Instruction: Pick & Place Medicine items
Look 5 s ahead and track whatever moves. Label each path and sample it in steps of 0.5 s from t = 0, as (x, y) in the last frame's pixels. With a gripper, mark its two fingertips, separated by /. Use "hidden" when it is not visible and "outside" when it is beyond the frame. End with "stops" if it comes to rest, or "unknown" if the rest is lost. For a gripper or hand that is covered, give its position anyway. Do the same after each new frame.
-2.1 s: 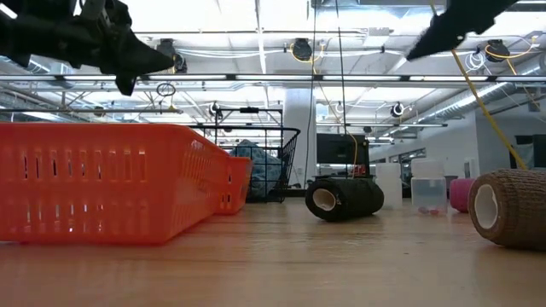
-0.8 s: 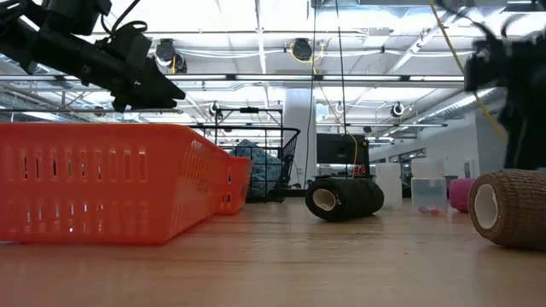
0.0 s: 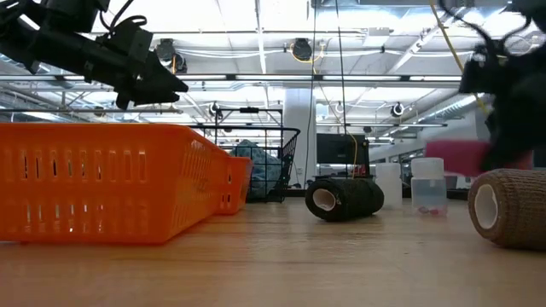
pink bandage roll: (478, 158) (392, 64) (358, 37) (358, 40) (357, 43) (352, 54) (346, 70) (343, 75) (343, 74) (347, 52) (351, 26)
robot's left gripper: (183, 97)/(190, 88) (192, 72)/(196, 57) (242, 43)/(243, 25) (322, 14)/outside (351, 29)/(360, 12) (351, 25)/(353, 19) (324, 33)/(327, 9) (326, 64)/(334, 48) (325, 83)/(329, 70) (331, 61)/(332, 57) (340, 36)/(341, 31)
robot's right gripper: (475, 159)/(474, 159) (385, 70)/(386, 72) (350, 52)/(349, 56) (348, 51)/(346, 55) (349, 57)/(347, 60) (349, 62)/(348, 66) (347, 88)/(346, 92) (346, 85)/(345, 88) (346, 83)/(345, 87) (359, 79)/(356, 87) (382, 71)/(381, 80)

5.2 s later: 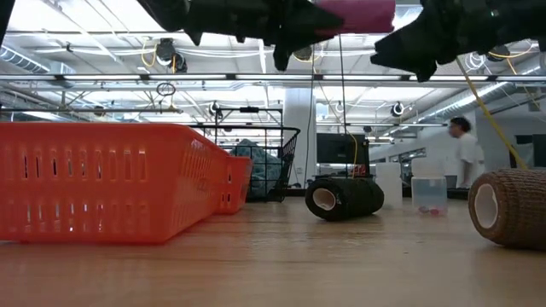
pink bandage roll: (353, 15) (353, 25) (353, 25) (345, 39) (337, 52) (330, 56) (296, 47) (240, 75) (210, 132) (199, 159) hidden
robot's left gripper: (341, 29)/(342, 23) (339, 35)/(340, 30) (339, 35)/(340, 30) (292, 51)/(296, 42) (321, 35)/(321, 22) (337, 63)/(339, 53) (302, 36)/(301, 32) (226, 91)/(224, 89) (204, 152)/(202, 151) (205, 162)/(200, 162) (208, 161)/(201, 162)
robot's right gripper: (375, 52)/(373, 61) (385, 23)/(377, 38) (374, 25)/(371, 32) (365, 47)/(364, 49) (358, 59)/(357, 61) (358, 56)/(357, 59) (365, 41)/(360, 54) (379, 36)/(372, 50) stops

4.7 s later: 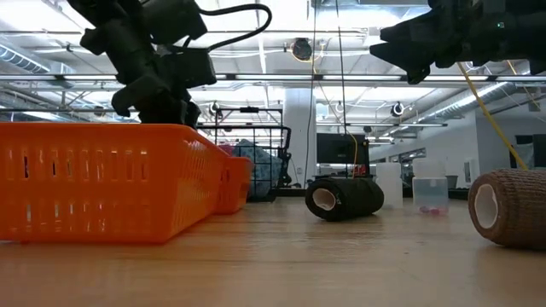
brown bandage roll: (517, 209) (517, 209) (517, 209) (517, 209) (520, 208) (519, 209) (463, 109) (379, 58) (326, 93) (305, 107) (300, 100)
robot's left gripper: (207, 161)/(201, 162) (212, 157)/(206, 158) (250, 68)/(249, 58) (253, 75)/(254, 66) (252, 77)/(255, 68) (251, 78)/(255, 70) (251, 79)/(256, 68) (248, 76)/(252, 66) (291, 65)/(288, 56) (303, 101)/(298, 92) (307, 102)/(307, 93)
robot's right gripper: (379, 37)/(372, 50) (379, 33)/(373, 47) (389, 7)/(378, 29) outside outside/(540, 159) outside (531, 93)/(520, 96) (399, 79)/(396, 80) (332, 108)/(331, 108) (331, 115)/(330, 114) (326, 107)/(324, 106)

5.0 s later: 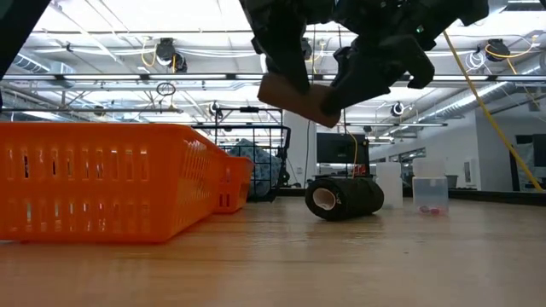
brown bandage roll: (300, 100) (298, 97) (261, 115) (224, 132) (188, 150) hidden hidden hidden hidden hidden hidden
robot's left gripper: (307, 102)/(307, 93) (302, 101)/(302, 98) (276, 84)/(275, 82) (213, 79)/(211, 77) (188, 154)/(185, 152) (190, 184)/(184, 184) (203, 179)/(193, 178) (202, 180)/(192, 178) (208, 179)/(198, 176) (235, 106)/(228, 92) (259, 73)/(255, 58)
robot's right gripper: (326, 107)/(324, 106) (323, 103)/(322, 102) (350, 64)/(344, 69) (373, 39)/(366, 48) (372, 34)/(365, 42) (372, 36)/(365, 44) (371, 35)/(365, 44) (371, 35)/(365, 44) (371, 36)/(365, 44) (367, 37)/(361, 47) (345, 111)/(333, 116)

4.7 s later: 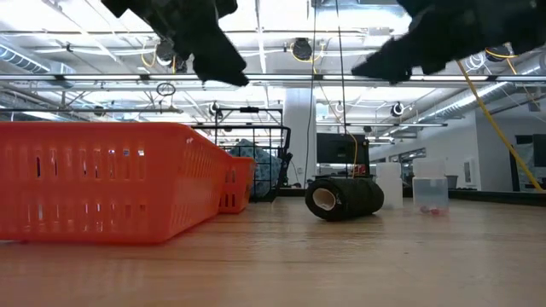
black bandage roll: (345, 199) (345, 199) (345, 199) (344, 199) (338, 195) (331, 196) (326, 182) (308, 131) (301, 117) (300, 116) (274, 112)
clear bottle with coloured pills: (430, 188) (430, 188) (430, 188) (430, 188) (439, 186) (503, 190) hidden hidden hidden hidden hidden
robot's left gripper: (250, 84)/(246, 68) (259, 73)/(256, 57) (258, 75)/(254, 59) (258, 75)/(253, 60) (259, 74)/(254, 59) (259, 74)/(254, 59) (258, 75)/(256, 57) (259, 67)/(260, 46) (312, 90)/(312, 78) (307, 121)/(308, 118) (308, 120)/(309, 118)
robot's right gripper: (365, 65)/(355, 74) (343, 141)/(331, 143) (366, 170)/(349, 167) (375, 167)/(352, 163) (370, 188)/(344, 180) (368, 197)/(348, 189) (360, 188)/(350, 184) (331, 124)/(329, 124) (326, 121)/(325, 121) stops

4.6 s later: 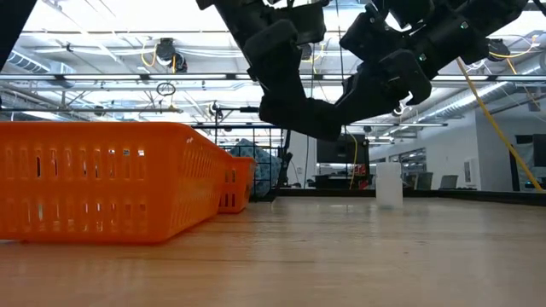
black bandage roll: (300, 116) (268, 111) (236, 105) (209, 105) (203, 127) (198, 143) (198, 148) (211, 153) (219, 156) (216, 157) (214, 158)
orange plastic basket: (199, 185) (199, 185) (199, 185) (199, 185) (199, 185) (199, 185) (201, 185) (213, 185) (224, 185) (221, 185) (218, 185)
robot's left gripper: (307, 120)/(309, 118) (308, 120)/(309, 118) (287, 100)/(288, 98) (216, 111)/(215, 108) (210, 135)/(207, 133) (203, 152)/(201, 151) (202, 153)/(200, 152) (212, 171)/(210, 170) (217, 171)/(214, 169) (217, 172)/(213, 171) (217, 136)/(214, 130)
robot's right gripper: (327, 122)/(326, 122) (327, 122)/(326, 122) (338, 85)/(336, 89) (354, 72)/(351, 78) stops

